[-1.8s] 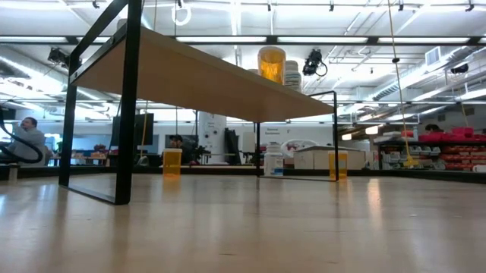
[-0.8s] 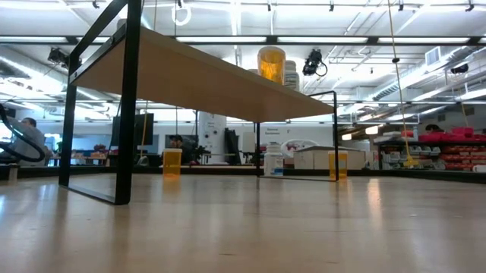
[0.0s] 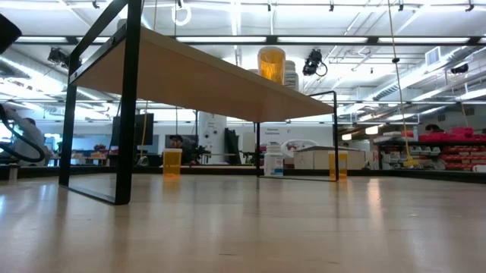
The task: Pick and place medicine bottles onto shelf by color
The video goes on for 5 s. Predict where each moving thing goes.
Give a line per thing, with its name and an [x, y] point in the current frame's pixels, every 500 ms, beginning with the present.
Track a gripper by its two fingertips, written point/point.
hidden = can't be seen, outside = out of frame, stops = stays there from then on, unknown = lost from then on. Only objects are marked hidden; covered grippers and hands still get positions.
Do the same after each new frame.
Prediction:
orange pill bottle: hidden hidden hidden hidden hidden [162, 2] [159, 10] [161, 14] [164, 16] stops
robot's left gripper: outside outside outside outside outside outside [160, 18]/outside [167, 26]/[179, 3] [168, 31]/outside [198, 1]/outside [206, 23]/[213, 12]
robot's right gripper: outside outside outside outside outside outside outside outside outside outside [320, 2]/[339, 16]

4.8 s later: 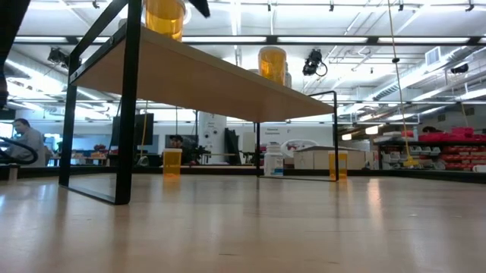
robot's left gripper: [208, 15]/outside [185, 11]/[191, 1] [177, 8]/outside [176, 5]/outside [176, 5]/outside [177, 1]/outside outside stops
robot's right gripper: outside [316, 59]/[341, 68] [325, 113]/[351, 120] [325, 144]/[351, 146] [327, 148]/[351, 149] [326, 150]/[351, 151] [329, 155]/[353, 155] [325, 154]/[350, 155] stops

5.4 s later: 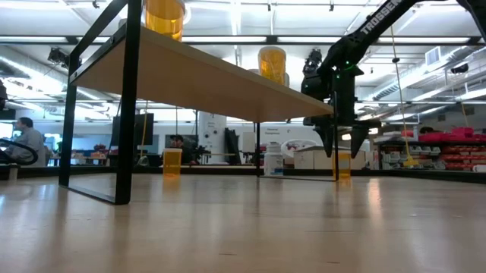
orange pill bottle with label: [342, 165] [343, 165] [345, 154] [346, 140] [339, 110] [318, 56] [295, 11] [261, 2] hidden hidden hidden
robot's right gripper: [329, 157]/[352, 158] [333, 157]/[351, 158] [335, 157]/[352, 158] [331, 146]/[347, 148] [342, 112]/[358, 115] [326, 61]/[340, 71] outside/[305, 10] outside outside outside outside

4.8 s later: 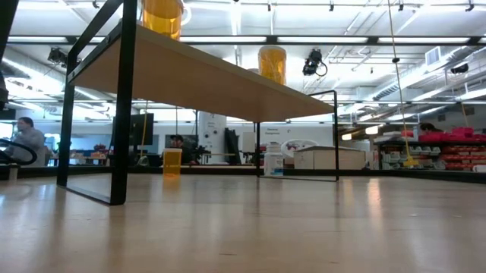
orange pill bottle with label: hidden hidden hidden [222, 4] [224, 23] [228, 31] [229, 48] [229, 42] stops
robot's left gripper: outside [226, 6]/outside outside outside outside outside outside outside outside outside outside
robot's right gripper: outside outside outside outside [213, 2]/[231, 23] [217, 13]/[235, 31] [216, 16]/[237, 36] [217, 16]/[239, 37] outside outside outside/[231, 19]

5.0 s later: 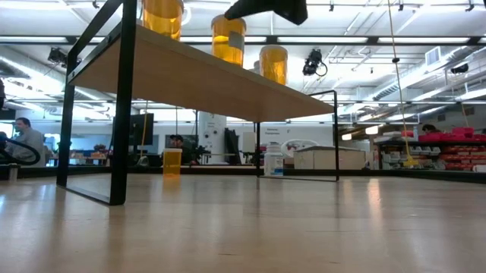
white medicine bottle: [262, 78] [262, 78] [261, 78] [261, 78] [261, 78] [261, 78] [260, 78] [260, 78] [260, 78] [265, 76] [278, 75]
robot's right gripper: outside/[231, 19] [207, 1]/[227, 36] outside/[261, 28] [259, 8]/[279, 34] [260, 12]/[278, 26] [260, 35]/[275, 49] [252, 45]/[271, 63] [260, 62]/[278, 75] [251, 63]/[271, 74] [256, 66]/[272, 74] [263, 68]/[272, 73]

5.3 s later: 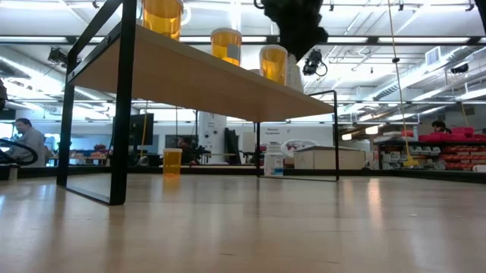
white medicine bottle: [290, 75] [301, 79] stops
robot's left gripper: outside outside outside outside [189, 10]/outside [182, 52]/[188, 45] [186, 65]/[192, 58] [179, 90]/[186, 86] [161, 113]/[171, 109] [163, 135]/[178, 133] [163, 150]/[182, 150]
robot's right gripper: [280, 63]/[289, 68] [292, 68]/[301, 71] [290, 67]/[302, 71] [295, 63]/[310, 67] [299, 34]/[317, 43] [307, 18]/[322, 28] [317, 11]/[330, 19] [322, 16]/[338, 20] stops

